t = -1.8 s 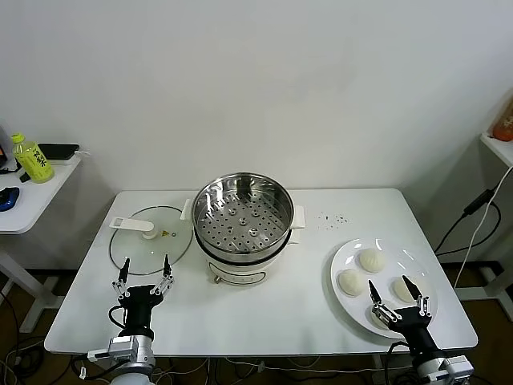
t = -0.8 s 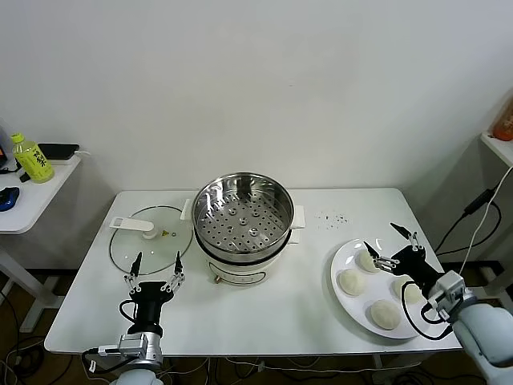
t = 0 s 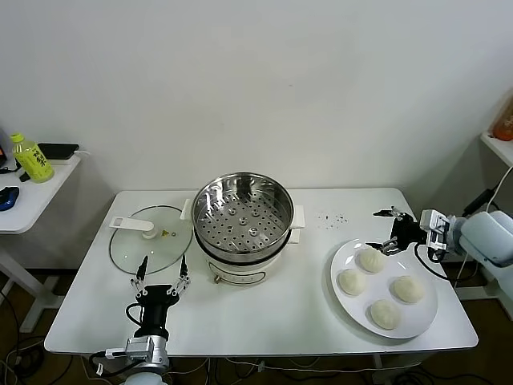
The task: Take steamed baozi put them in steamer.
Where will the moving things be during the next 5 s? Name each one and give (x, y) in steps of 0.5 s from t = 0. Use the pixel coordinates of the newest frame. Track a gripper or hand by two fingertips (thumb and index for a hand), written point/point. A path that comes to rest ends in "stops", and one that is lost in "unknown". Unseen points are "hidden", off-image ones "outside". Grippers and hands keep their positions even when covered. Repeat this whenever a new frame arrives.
white baozi: (372, 260) (372, 260) (372, 260) (372, 260) (370, 260) (369, 260) (369, 258) (369, 250) (351, 217) (321, 177) (277, 169)
robot's left gripper: (147, 257)/(183, 256) (141, 255)/(178, 254) (139, 252)/(176, 250) (134, 250)/(172, 249) (134, 251)/(171, 250) (133, 251)/(170, 249) (132, 251)/(169, 249) (132, 252)/(169, 250) (132, 251)/(169, 250) (132, 251)/(169, 249) (134, 244)/(172, 242)
robot's right gripper: (375, 216)/(367, 245) (366, 224)/(367, 253) (365, 230)/(372, 256) (366, 237)/(375, 263) (367, 245)/(377, 270) (367, 248)/(376, 273) (366, 251)/(373, 269) (366, 244)/(373, 263) (348, 208)/(357, 227) (311, 162)/(326, 181) (264, 159)/(285, 174)

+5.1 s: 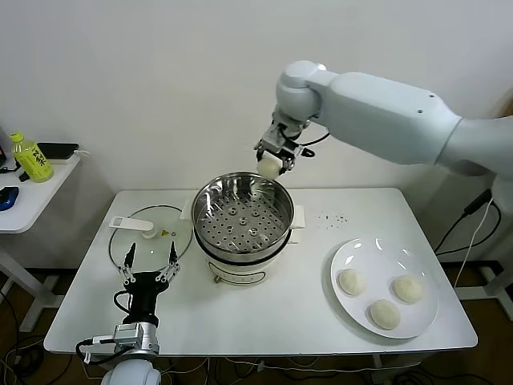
white baozi: (269, 168) (252, 181) (247, 192) (245, 195) stops
robot's left gripper: (134, 244)/(172, 242) (131, 244)/(169, 241) (130, 248)/(167, 244) (131, 252)/(168, 248) (131, 254)/(168, 250) (132, 256)/(169, 253) (130, 258)/(167, 253) (130, 254)/(168, 249) (128, 250)/(166, 246) (129, 252)/(167, 248) (130, 255)/(168, 250)
robot's right gripper: (258, 162)/(279, 176) (242, 178)/(263, 187) (237, 189)/(258, 197) (235, 193)/(257, 201) (234, 194)/(260, 202) (240, 188)/(267, 197) (274, 168)/(298, 188) (327, 187)/(343, 213) (350, 230)/(363, 258) (353, 257)/(366, 285) (350, 267)/(361, 294)

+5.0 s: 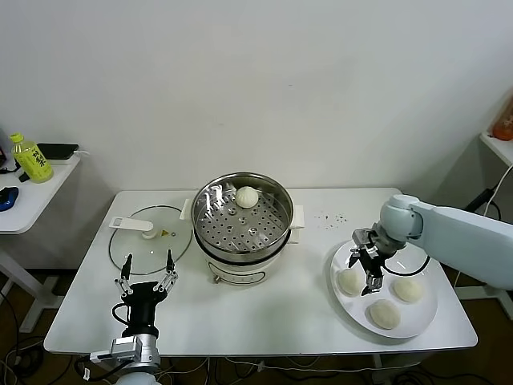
white baozi: (352, 282) (351, 282) (350, 280) (351, 270) (340, 237) (312, 195) (269, 191) (236, 197) (222, 210) (221, 214) (220, 216)
robot's right gripper: (350, 267)/(361, 294) (344, 269)/(355, 297) (345, 272)/(354, 293) (346, 262)/(354, 283) (333, 228)/(342, 250) (305, 186)/(314, 208) (264, 177)/(271, 198) (227, 190)/(233, 210) (218, 203)/(223, 222) (216, 207)/(221, 226) (215, 208)/(220, 227)

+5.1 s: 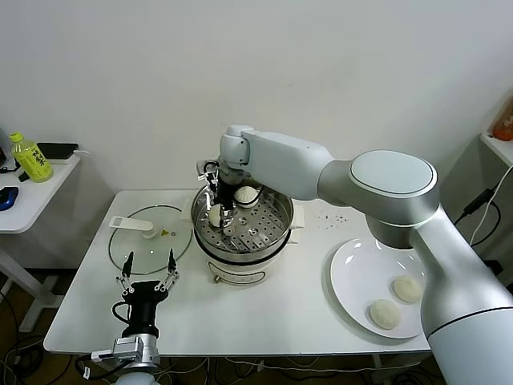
robot's left gripper: (132, 252)/(170, 249) (131, 253)/(169, 250) (133, 252)/(171, 250) (134, 248)/(173, 245) (136, 249)/(175, 247) (142, 250)/(181, 249) (144, 252)/(183, 251) stops
robot's right gripper: (215, 207)/(220, 228) (215, 201)/(222, 226) (239, 186)/(248, 211) (297, 179)/(309, 206) (347, 216)/(363, 245) (372, 261)/(389, 291) (381, 286)/(399, 317) (381, 296)/(399, 327) (378, 298)/(396, 329) (378, 302)/(393, 328) (377, 298)/(391, 323)

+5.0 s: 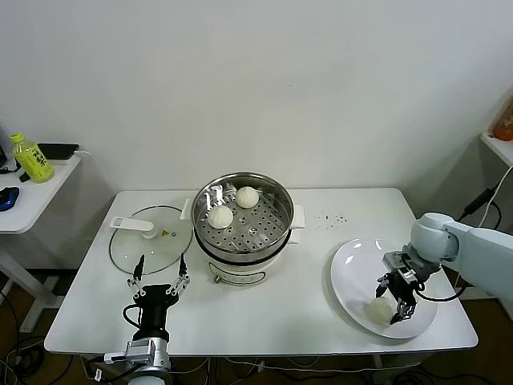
white baozi: (382, 310) (362, 261) (314, 213) (271, 201) (244, 218) (244, 234) (245, 239) stops
human hand: outside outside outside outside (0, 190)/(8, 178) (0, 193)/(18, 181) (0, 197)/(15, 185) (0, 197)/(12, 186) stops
robot's left gripper: (143, 255)/(181, 254) (142, 256)/(180, 254) (138, 256)/(176, 253) (135, 255)/(173, 252) (131, 259)/(169, 255) (131, 261)/(169, 257) (133, 260)/(170, 256) (133, 260)/(170, 256) (134, 260)/(171, 256) (137, 259)/(174, 255) (141, 258)/(178, 255)
robot's right gripper: (377, 298)/(391, 323) (355, 253)/(373, 276) (307, 194)/(332, 211) (254, 194)/(282, 203) (230, 217)/(257, 222) (233, 232)/(259, 237) (234, 238)/(260, 242) (230, 239)/(261, 244) (235, 227)/(267, 233) (256, 186)/(285, 200) (315, 167)/(335, 193)

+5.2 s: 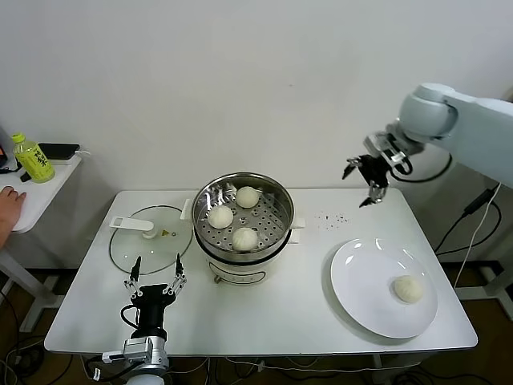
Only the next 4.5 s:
white baozi: (408, 289) (408, 289) (408, 289) (408, 289) (406, 288) (403, 283) (397, 274) (366, 229) (320, 187) (281, 185)
robot's right gripper: (342, 177)/(358, 205) (391, 229)/(400, 259) (415, 262)/(425, 292) (409, 272)/(419, 301) (403, 274)/(412, 303) (401, 279)/(407, 299) (394, 268)/(400, 288) (363, 225)/(369, 244) (320, 180)/(325, 199) (283, 176)/(287, 195)

